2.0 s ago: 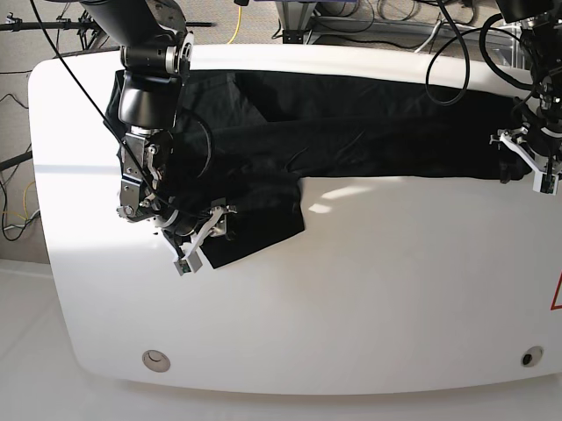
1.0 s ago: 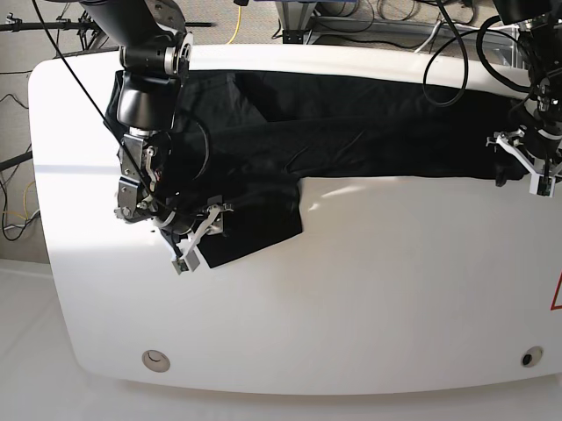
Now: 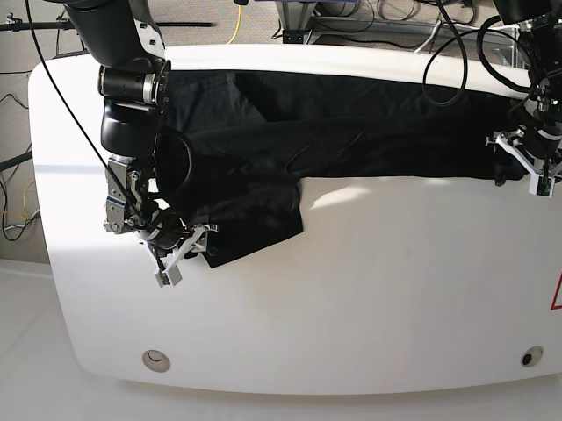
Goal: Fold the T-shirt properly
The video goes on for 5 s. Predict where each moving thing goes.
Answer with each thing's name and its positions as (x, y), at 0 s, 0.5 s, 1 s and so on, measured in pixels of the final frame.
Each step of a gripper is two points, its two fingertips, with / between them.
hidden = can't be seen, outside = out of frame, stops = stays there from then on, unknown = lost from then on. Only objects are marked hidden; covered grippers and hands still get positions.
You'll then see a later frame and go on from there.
black T-shirt: (297, 142) (297, 142) (297, 141) (297, 142) (297, 141) (300, 138) (306, 133) (310, 128) stops
robot's right gripper: (218, 248)/(196, 250) (219, 247)/(202, 249) (221, 239)/(220, 239) (217, 244)/(216, 244) (227, 250)/(226, 250) (240, 216)/(239, 217) (249, 186)/(248, 186) (301, 141)/(300, 142) (268, 109)/(268, 109) (251, 120)/(249, 122) (262, 121)/(244, 140)

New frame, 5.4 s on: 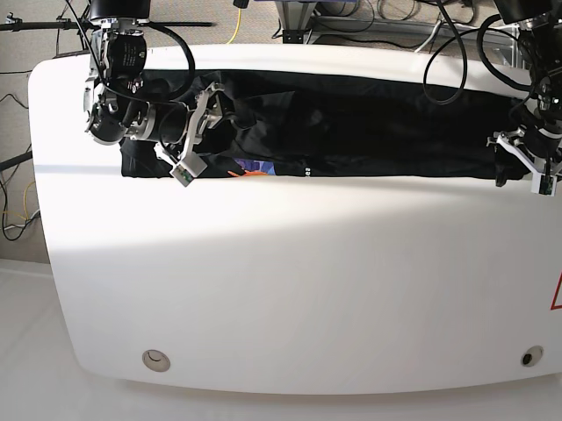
robot's left gripper: (535, 192)/(502, 186) (534, 195)/(501, 188) (485, 181)/(476, 179) (521, 190)/(489, 183) (528, 188)/(498, 179) (487, 143)/(486, 143) (497, 143)/(496, 143) (491, 145)/(491, 145) (482, 131)/(481, 131) (482, 133)/(481, 133) (486, 141)/(485, 141)
robot's right gripper: (255, 123)/(233, 145) (248, 133)/(228, 152) (250, 148)/(249, 150) (259, 128)/(241, 145) (223, 152)/(207, 164) (232, 154)/(215, 165) (234, 150)/(219, 161) (225, 152)/(224, 152) (240, 145)/(240, 145) (230, 145)/(230, 145) (246, 150)/(245, 150)

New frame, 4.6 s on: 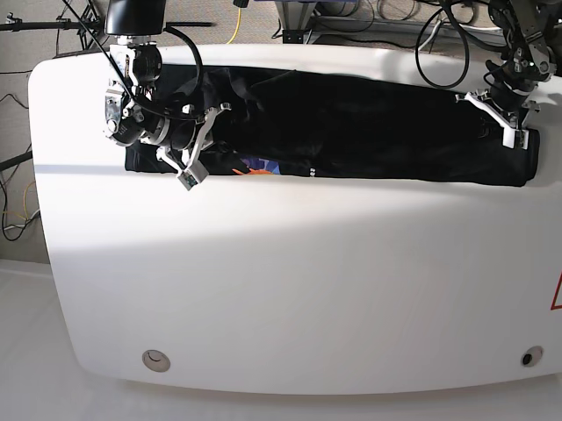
black T-shirt: (317, 126) (318, 134) (319, 142) (321, 150) (320, 154) (320, 156) (317, 157) (311, 156) stops
robot's left gripper: (482, 135)/(481, 135) (486, 139)/(486, 139) (480, 140)/(479, 140) (480, 158)/(479, 158) (480, 166)/(479, 166) (479, 172)/(479, 172) (499, 175)/(495, 175) (500, 186)/(500, 186) (536, 183)/(519, 182) (538, 207)/(536, 207) (546, 213)/(533, 214)
robot's right gripper: (230, 147)/(230, 147) (248, 143)/(248, 143) (234, 144)/(234, 144) (227, 168)/(227, 168) (226, 169)/(226, 169) (224, 173)/(224, 174) (212, 172)/(212, 172) (215, 170)/(215, 170) (220, 163)/(220, 163) (229, 162)/(229, 162) (226, 152)/(225, 153)

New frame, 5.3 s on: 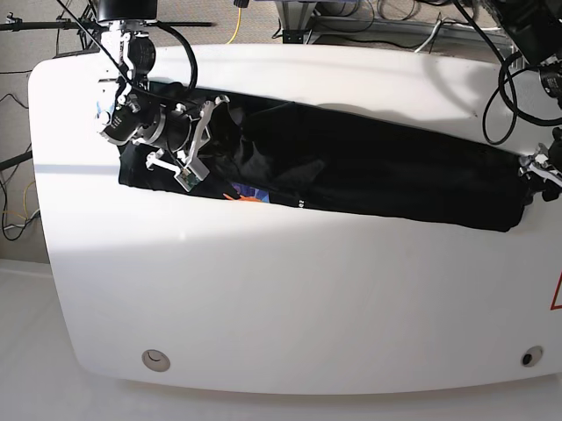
robot's left gripper: (548, 202)/(525, 206) (543, 207)/(519, 211) (538, 202)/(511, 203) (525, 194)/(503, 200) (523, 190)/(501, 197) (532, 181)/(509, 188) (535, 184)/(513, 191) (522, 187)/(498, 192) (504, 187)/(496, 188) (510, 188)/(489, 191) (504, 187)/(493, 189)
robot's right gripper: (226, 152)/(226, 152) (225, 154)/(225, 154) (221, 175)/(217, 176) (220, 162)/(217, 164) (222, 160)/(218, 162) stops

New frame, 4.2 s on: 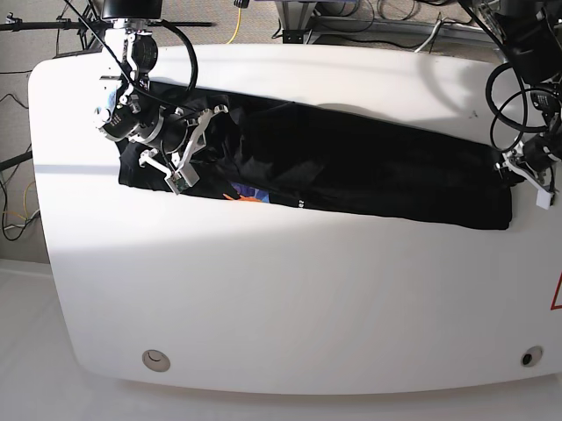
black T-shirt: (306, 156) (306, 156) (306, 155) (304, 155) (301, 155) (279, 153) (260, 152) (254, 151) (250, 150) stops
robot's left gripper: (503, 187)/(495, 188) (515, 190)/(492, 193) (497, 185)/(493, 186) (486, 198)/(482, 197) (479, 203)/(475, 202) (418, 192)/(414, 189) (360, 180)/(356, 178) (334, 176)/(330, 174) (319, 169)/(316, 167) (308, 173)/(305, 170) (307, 175)/(297, 167)

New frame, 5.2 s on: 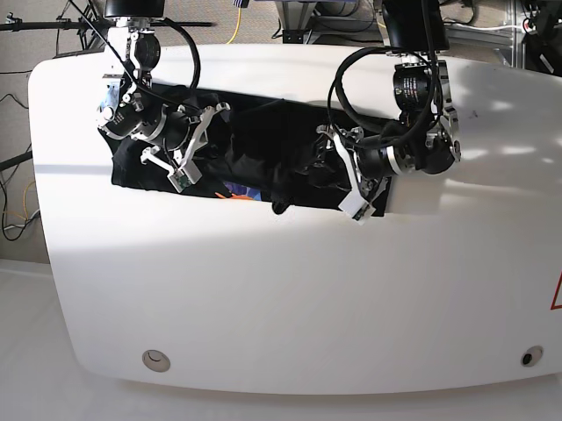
robot's left gripper: (309, 180)/(294, 168) (298, 181)/(279, 164) (299, 187)/(277, 167) (342, 189)/(320, 170) (386, 159)/(367, 140) (351, 163)/(332, 145) (330, 157)/(330, 156) (349, 166)/(337, 157) (359, 152)/(359, 151) (384, 140)/(382, 139) (375, 147)/(373, 145)
robot's right gripper: (221, 154)/(218, 156) (221, 155)/(218, 157) (221, 154)/(218, 156) (221, 152)/(218, 154) (227, 150)/(224, 152) (225, 151)/(222, 152) (216, 154)/(214, 154) (178, 176)/(175, 177) (195, 179)/(193, 181) (253, 170)/(253, 170) (193, 167)/(177, 170)

